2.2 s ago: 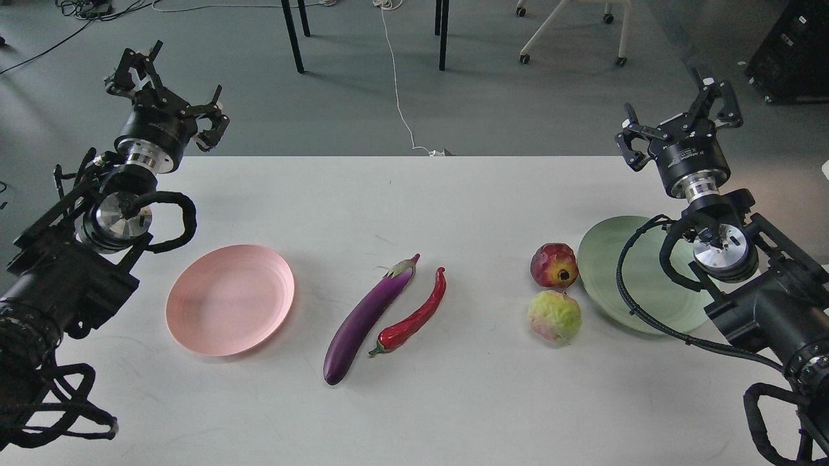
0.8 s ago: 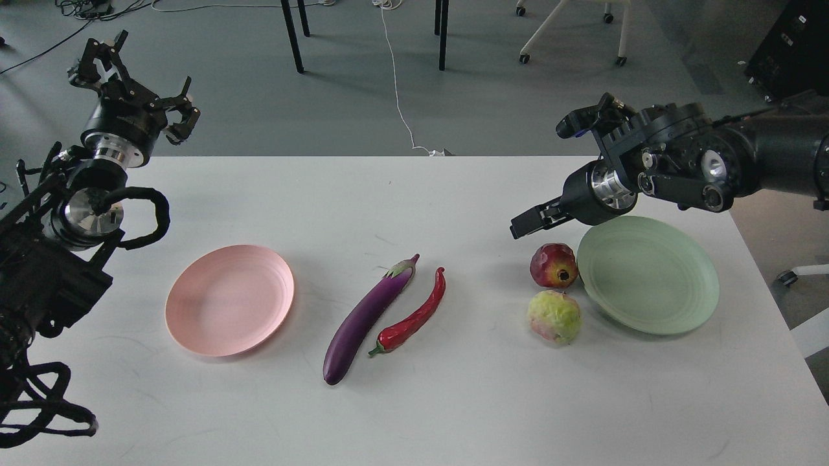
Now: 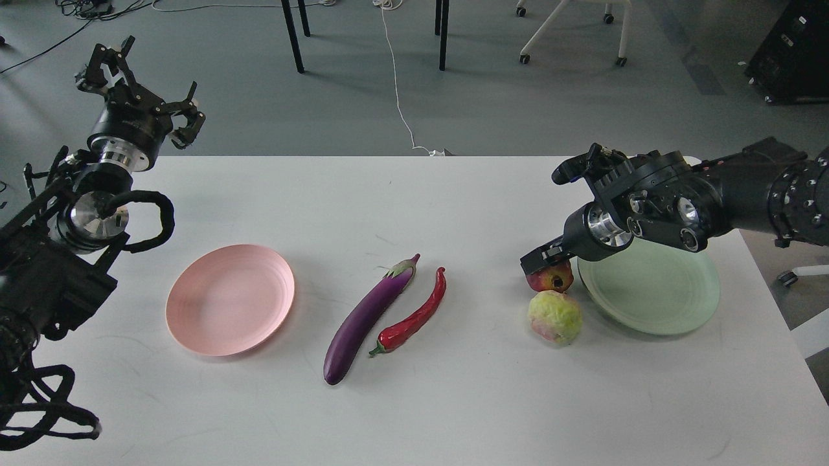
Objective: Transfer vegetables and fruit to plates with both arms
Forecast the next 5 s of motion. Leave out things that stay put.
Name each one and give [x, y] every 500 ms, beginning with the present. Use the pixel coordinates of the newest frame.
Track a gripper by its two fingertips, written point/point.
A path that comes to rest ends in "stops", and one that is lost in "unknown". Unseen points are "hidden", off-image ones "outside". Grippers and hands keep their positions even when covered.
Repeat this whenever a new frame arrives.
red pomegranate: [551, 271] [623, 237] [661, 257] [673, 261] stops
yellow-green bumpy fruit: [554, 317] [554, 317] [554, 317] [554, 317] [569, 306] [598, 286] [626, 266] [620, 284] stops
robot's left gripper: [133, 41]/[193, 80] [129, 40]/[188, 80] [132, 40]/[192, 80] [128, 39]/[188, 79] [126, 41]/[185, 81] [114, 44]/[175, 84] [119, 46]/[179, 86] [122, 41]/[181, 82] outside/[314, 29] [401, 192]/[369, 176] [394, 286]/[378, 262]
robot's right gripper: [532, 267]/[553, 259] [592, 225]/[615, 215] [639, 254]/[685, 235] [566, 257]/[609, 237] [537, 306]/[575, 286] [534, 314]/[547, 306] [612, 275]/[641, 261] [596, 268]/[639, 252] [588, 49]/[615, 79] [686, 36]/[652, 91] [706, 61]/[658, 111]

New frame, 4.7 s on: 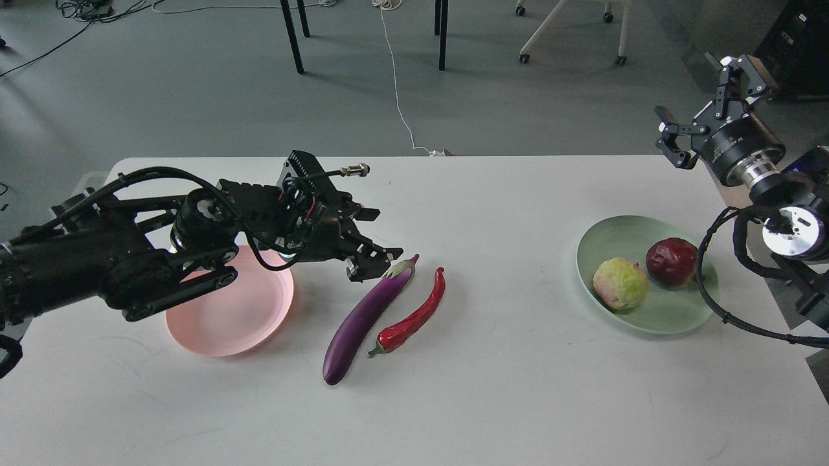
purple eggplant: [365, 318] [364, 321] [345, 308] [226, 301] [203, 297] stops
red chili pepper: [414, 317] [414, 317] [414, 317] [414, 317] [414, 317] [414, 317] [414, 317] [413, 314] [399, 283] [250, 283] [254, 309]
robot's left gripper: [395, 255]/[375, 225] [385, 294]/[378, 284] [373, 279]/[371, 277] [248, 241]/[245, 239] [242, 265]/[225, 255] [276, 250]/[240, 231] [406, 263]/[378, 238] [416, 321]/[407, 306] [386, 299]/[385, 297] [242, 307]/[232, 298] [255, 309]/[217, 286]
robot's right gripper: [708, 55]/[660, 105] [712, 61]/[663, 112] [713, 73]/[665, 122] [709, 67]/[660, 117] [700, 65]/[651, 115] [716, 62]/[664, 111] [804, 107]/[741, 148] [797, 111]/[735, 151] [798, 108]/[736, 148] [795, 108]/[733, 148] [799, 94]/[736, 136]

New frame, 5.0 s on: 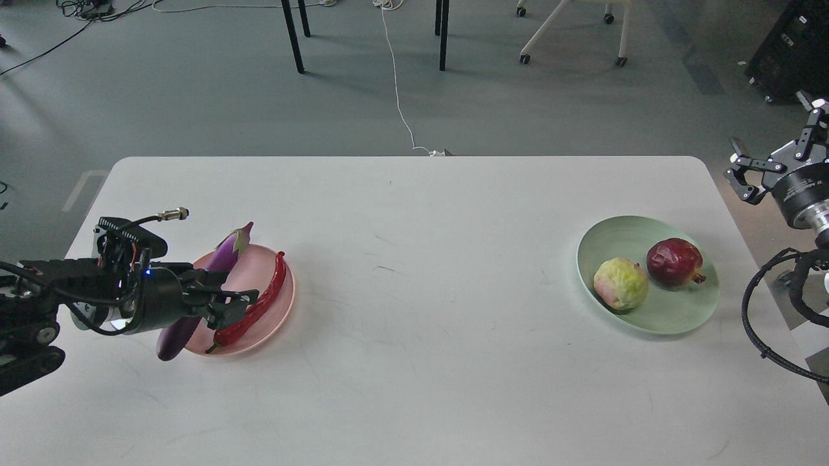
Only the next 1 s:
robot's left gripper: [255, 306]/[217, 283] [238, 73]/[242, 125] [150, 3]/[209, 52]
robot's right gripper: [799, 94]/[736, 136] [817, 64]/[746, 104] [781, 45]/[708, 79]

